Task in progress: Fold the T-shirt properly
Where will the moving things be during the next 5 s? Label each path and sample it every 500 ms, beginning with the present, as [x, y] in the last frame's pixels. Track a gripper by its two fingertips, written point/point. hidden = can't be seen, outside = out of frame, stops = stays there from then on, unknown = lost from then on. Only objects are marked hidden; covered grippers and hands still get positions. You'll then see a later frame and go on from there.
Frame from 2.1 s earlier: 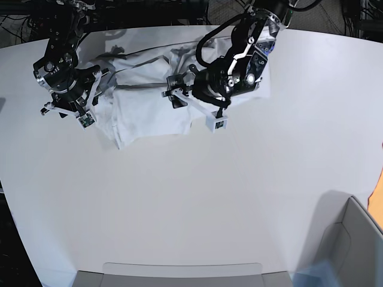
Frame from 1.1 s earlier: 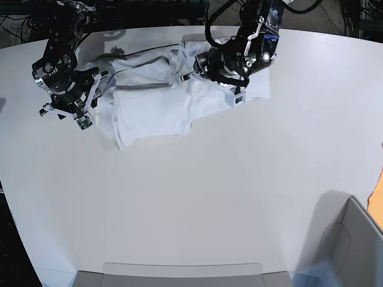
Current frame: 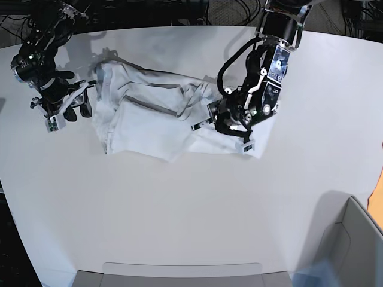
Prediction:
white T-shirt: [181, 114] [181, 114] [181, 114] [181, 114] [182, 114] [184, 115] [167, 127] [167, 136] [192, 143] [203, 142] [209, 137]
robot's left gripper: [207, 113]/[207, 113] [201, 113]/[201, 113] [202, 107]/[202, 107] [202, 106]/[202, 106] [202, 99]/[202, 99] [198, 100]/[198, 100] [215, 105]/[215, 105] [225, 102]/[225, 102] [231, 101]/[230, 101] [278, 96]/[278, 97] [280, 89]/[280, 89]
robot's right gripper: [87, 115]/[74, 118] [93, 92]/[84, 91] [98, 95]/[91, 93] [107, 104]/[97, 100] [134, 118]/[124, 114] [134, 128]/[132, 127] [92, 147]/[91, 146] [142, 154]/[140, 154] [193, 162]/[191, 163] [216, 156]/[214, 157] [255, 128]/[241, 143]

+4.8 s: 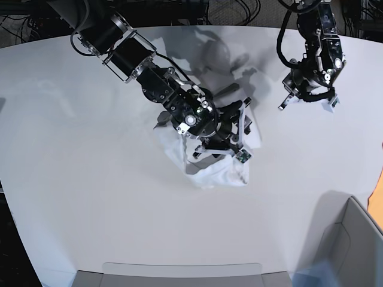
white T-shirt: [208, 139] [211, 135] [211, 135] [212, 137] [216, 144] [220, 147] [232, 153] [232, 154] [233, 155] [235, 150] [236, 146]
robot's left gripper: [279, 90]/[279, 90] [295, 84]/[295, 84] [245, 117]/[245, 117] [207, 101]/[207, 101] [257, 164]/[256, 164] [214, 135]/[214, 135] [237, 114]/[237, 114] [253, 159]/[253, 159] [254, 150]/[254, 150] [254, 150]/[254, 150] [298, 127]/[298, 127]
robot's right gripper: [238, 136]/[225, 146] [268, 127]/[255, 143] [162, 188]/[160, 188] [156, 160]/[154, 161] [187, 114]/[186, 116] [149, 171]/[148, 171] [184, 134]/[182, 135] [121, 122]/[119, 122] [104, 105]/[102, 106] [106, 100]/[104, 101] [108, 85]/[106, 86]

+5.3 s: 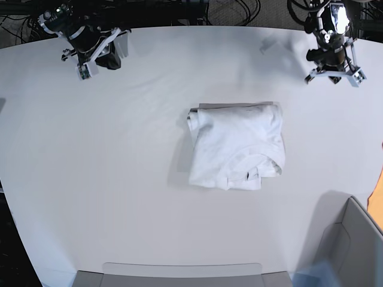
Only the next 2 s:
robot's left gripper: [318, 84]/[318, 84] [337, 30]/[336, 30] [335, 5]/[335, 5] outside outside
robot's right gripper: [112, 68]/[111, 69] [122, 30]/[121, 30] [138, 6]/[137, 6] outside outside

